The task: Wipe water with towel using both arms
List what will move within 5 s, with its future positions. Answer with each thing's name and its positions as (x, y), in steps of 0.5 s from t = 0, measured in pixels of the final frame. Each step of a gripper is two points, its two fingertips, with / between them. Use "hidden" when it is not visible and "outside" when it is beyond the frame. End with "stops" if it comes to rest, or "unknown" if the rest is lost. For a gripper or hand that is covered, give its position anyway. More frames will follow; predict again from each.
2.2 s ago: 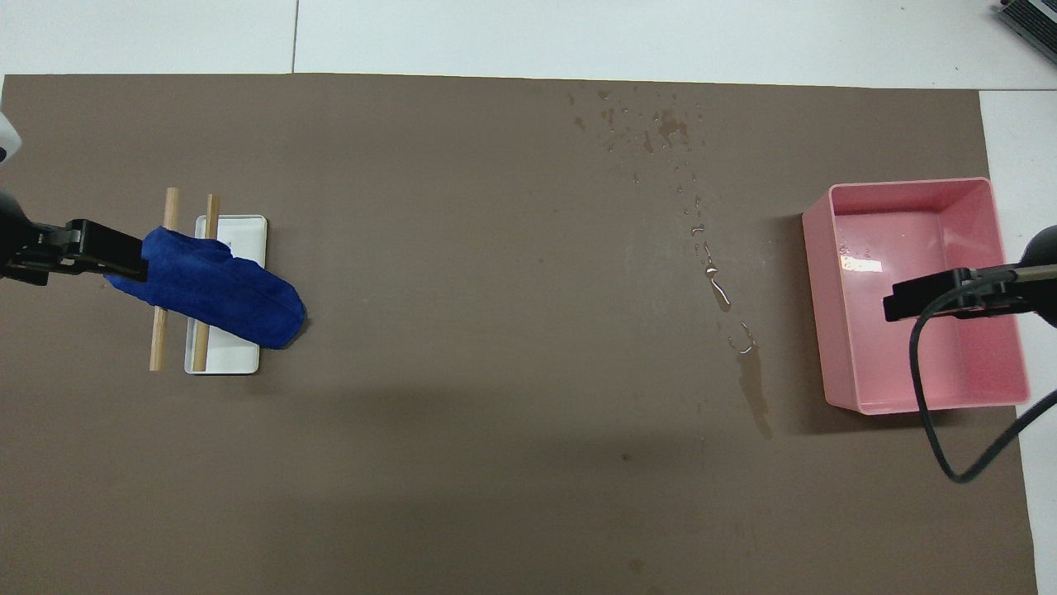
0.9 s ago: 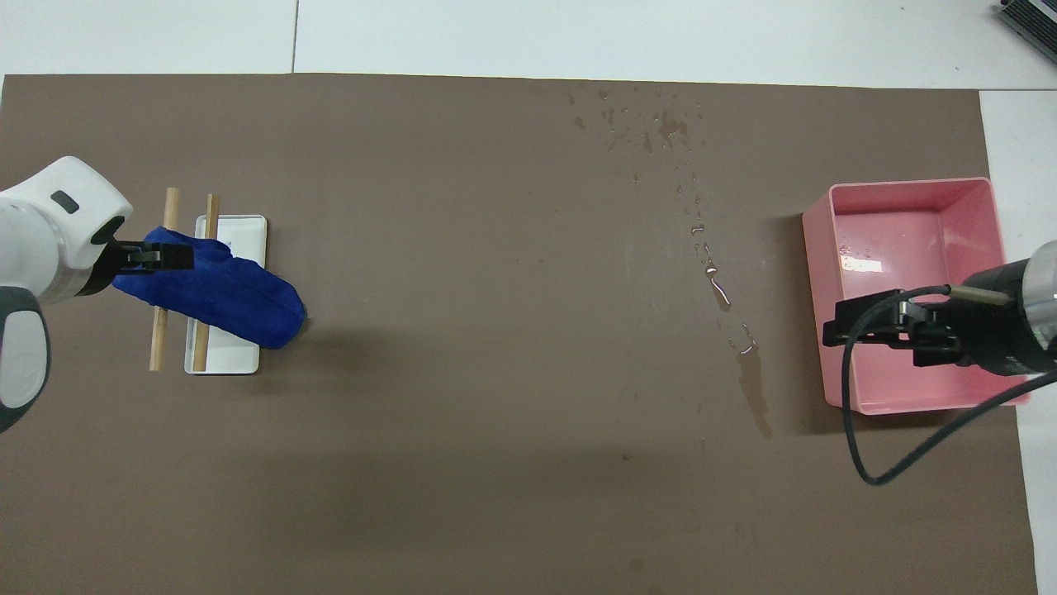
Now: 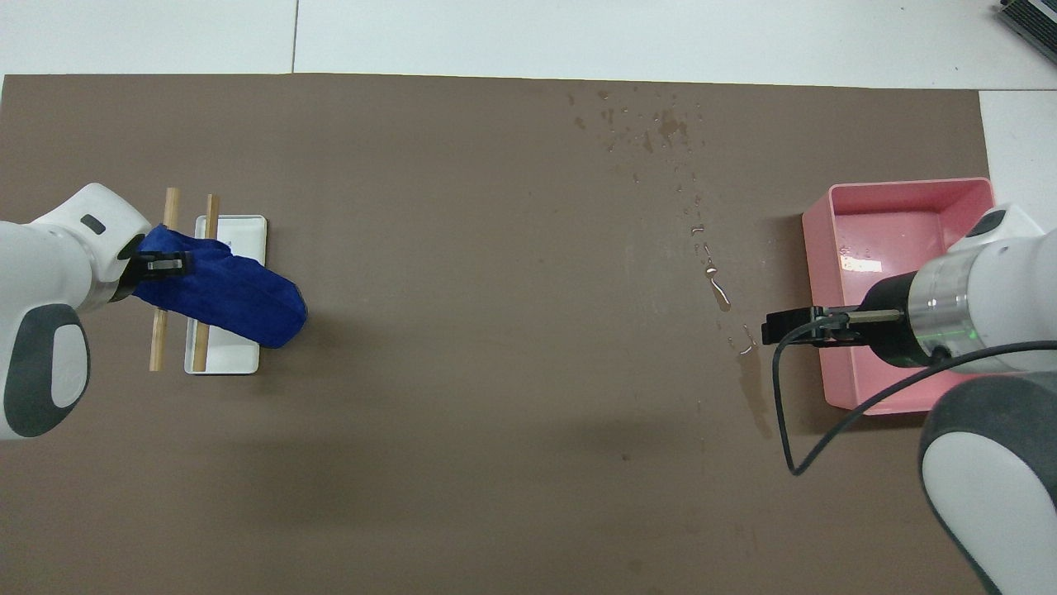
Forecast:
blue towel: (218, 289) (218, 282) (307, 273) (408, 274) (540, 286) (573, 294) (598, 305) (602, 309) (600, 312) (598, 316) (615, 332)
robot's left gripper: (171, 258)/(140, 260) (150, 256)/(130, 260) (256, 244)/(249, 262) (401, 251)/(401, 270) (509, 267)/(512, 287) (544, 276)/(549, 295) (581, 294)/(586, 314) (583, 293)/(589, 313) (582, 292)/(588, 312) (581, 291)/(587, 311) (581, 279)/(598, 337)
robot's right gripper: (836, 334)/(763, 333) (837, 329)/(765, 336) (837, 329)/(766, 335) (834, 328)/(762, 338) (781, 351)/(712, 336) (716, 345)/(672, 287) (618, 314)/(611, 232) (598, 324)/(590, 245) (591, 317)/(582, 261) (583, 300)/(579, 286) (595, 325)/(595, 325)

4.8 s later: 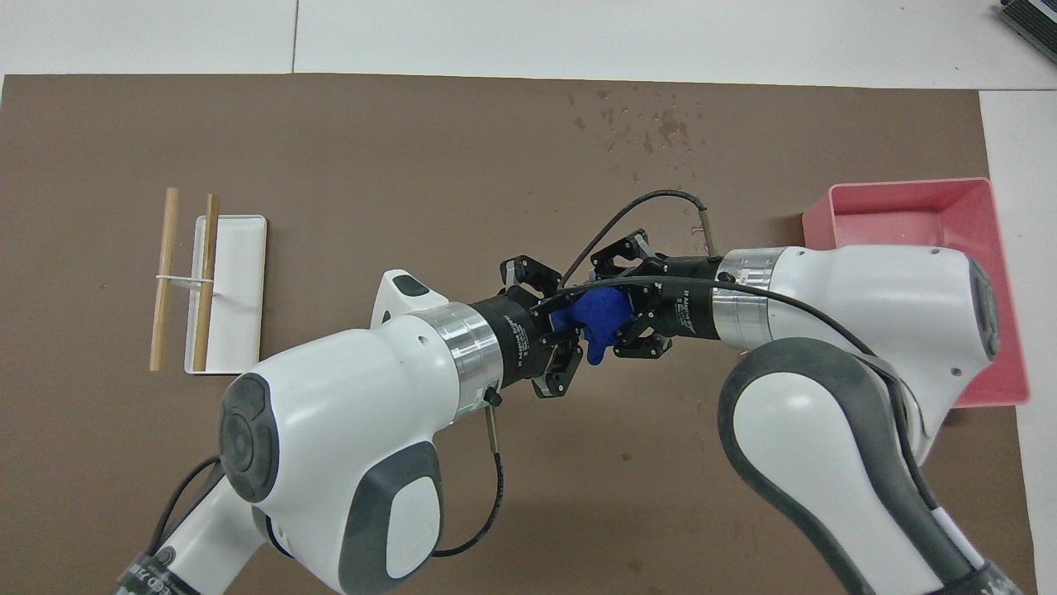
blue towel: (598, 316) (633, 349) (704, 385) (745, 427) (788, 412) (780, 412) (762, 408) (740, 379) (719, 328) (708, 286) (702, 249)
robot's left gripper: (583, 290)/(590, 316) (568, 257)/(593, 340) (491, 212)/(508, 294) (422, 214)/(392, 285) (357, 251)/(285, 281) (233, 277)/(149, 272) (181, 279)/(95, 275) (147, 272)/(55, 265) (150, 279)/(58, 272) stops
robot's right gripper: (580, 299)/(580, 299) (627, 349)/(627, 349) (703, 386)/(703, 386) (750, 450)/(750, 450) (803, 424)/(803, 424) (777, 425)/(777, 425) (761, 419)/(761, 419) (729, 375)/(729, 375) (707, 319)/(707, 319) (699, 269)/(699, 269) (694, 224)/(694, 224)

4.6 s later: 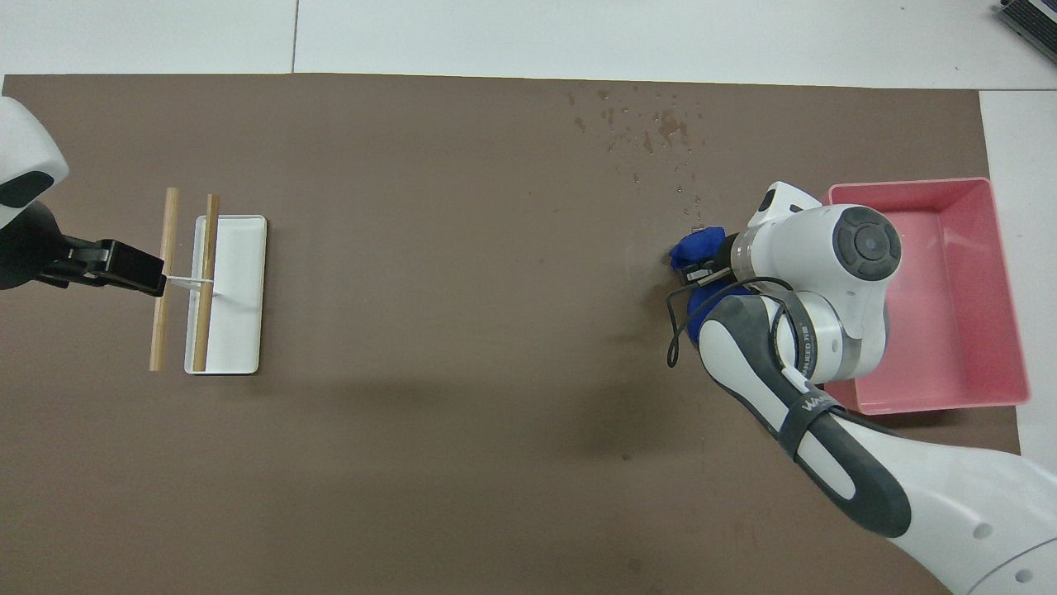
blue towel: (707, 281) (702, 245) (697, 208) (692, 186) (724, 202) (836, 231) (873, 239) (755, 224) (719, 263) (721, 302) (760, 349)
robot's right gripper: (697, 264)/(697, 264) (693, 221)/(693, 221) (687, 197)/(687, 197) (688, 175)/(688, 175) (713, 189)/(713, 189) (842, 223)/(842, 223) (875, 235)/(875, 235) (755, 222)/(755, 222) (722, 266)/(722, 266) (715, 337)/(715, 337) (774, 374)/(774, 374)

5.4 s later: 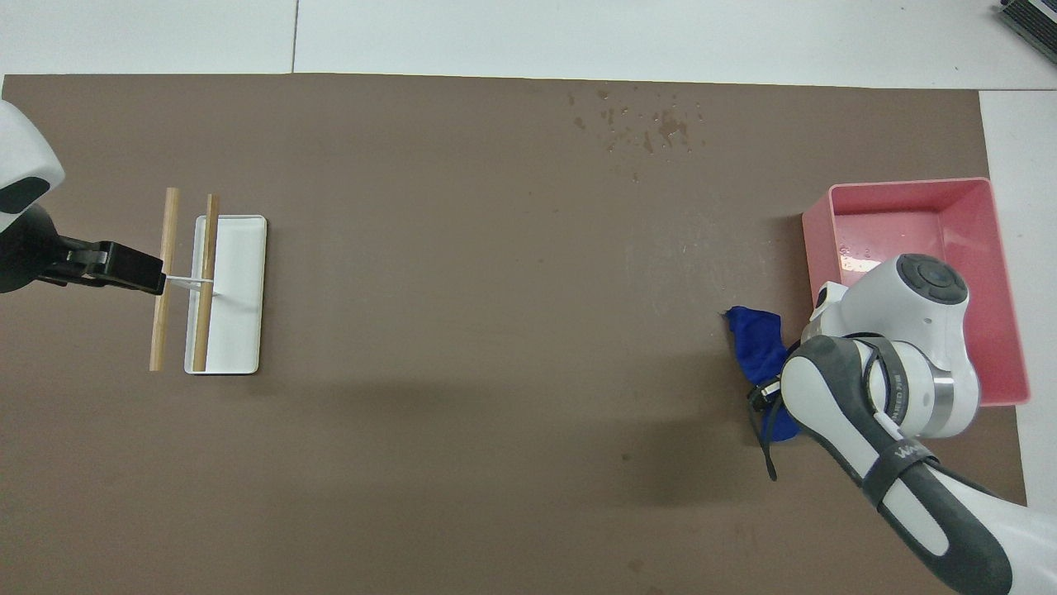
blue towel: (765, 370) (760, 396) (697, 372) (719, 329) (736, 296) (827, 270) (905, 248) (900, 274) (883, 297) stops
robot's right gripper: (767, 399)/(767, 399) (744, 429)/(744, 429) (660, 390)/(660, 390) (707, 344)/(707, 344) (723, 304)/(723, 304) (829, 266)/(829, 266) (922, 246)/(922, 246) (913, 264)/(909, 269) (966, 232)/(925, 281) (1036, 255)/(968, 324) (1018, 320)/(924, 358)

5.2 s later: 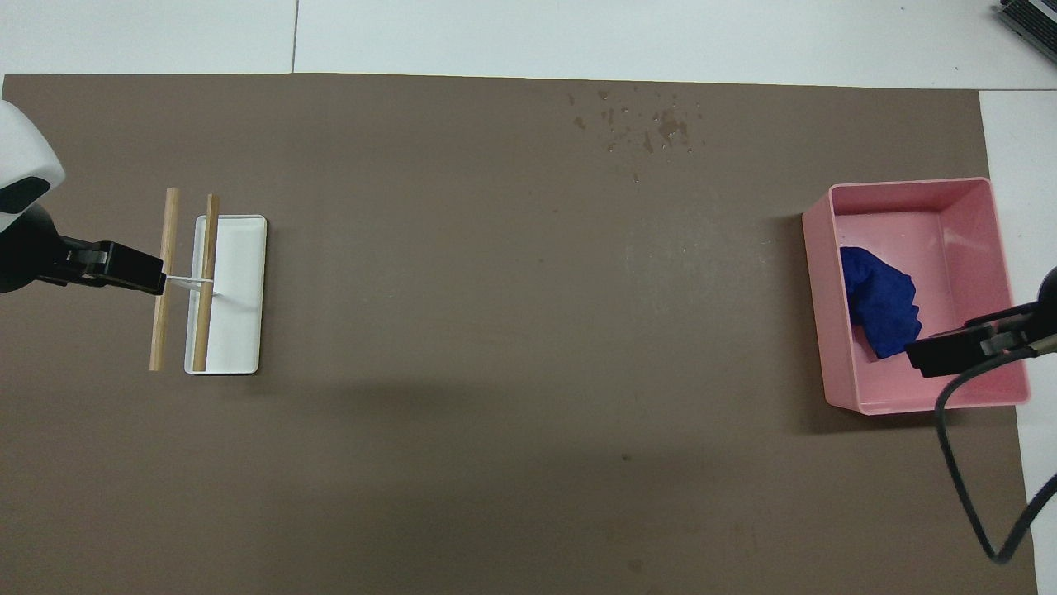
robot's right gripper: (1013, 323)/(917, 353) (997, 265)/(908, 292) (985, 264)/(896, 291) (993, 281)/(904, 307) (1001, 290)/(912, 315) (1000, 292)/(911, 317) (1005, 298)/(916, 322) (1007, 298)/(918, 321) (1029, 269)/(938, 288) (1045, 271)/(952, 284) outside/(970, 277)

